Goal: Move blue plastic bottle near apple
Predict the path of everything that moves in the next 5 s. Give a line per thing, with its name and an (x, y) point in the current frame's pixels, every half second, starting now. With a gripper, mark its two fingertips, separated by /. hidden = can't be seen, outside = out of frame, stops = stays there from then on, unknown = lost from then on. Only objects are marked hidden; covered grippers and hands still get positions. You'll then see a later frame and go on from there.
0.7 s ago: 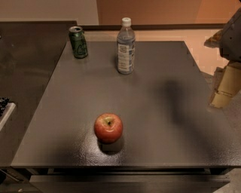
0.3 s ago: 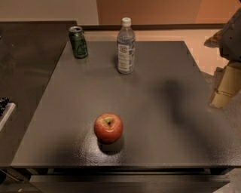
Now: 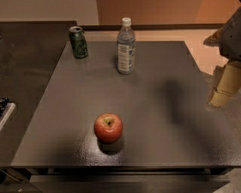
robot gripper: (211, 108)/(204, 43) (190, 98)/(188, 38) (171, 90)/(174, 36) (154, 84)/(162, 35) (141, 76)/(153, 33) (132, 69)/(147, 30) (127, 63)/(142, 30) (123, 56)/(136, 31) (122, 51)/(128, 36) (123, 49)/(128, 38) (126, 50)/(131, 40)

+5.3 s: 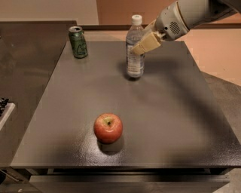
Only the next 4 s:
clear plastic bottle with white cap: (136, 49) (142, 56) (146, 64) (148, 73) (145, 80) (142, 84) (138, 89) (136, 91) (136, 94)
robot gripper: (131, 52)/(136, 41) (139, 60)/(143, 48) (144, 69)/(148, 56) (145, 78)/(149, 64) (143, 85)/(147, 70) (139, 90)/(144, 76) (136, 95)/(140, 80) (137, 102)/(140, 77) (146, 115)/(142, 60)

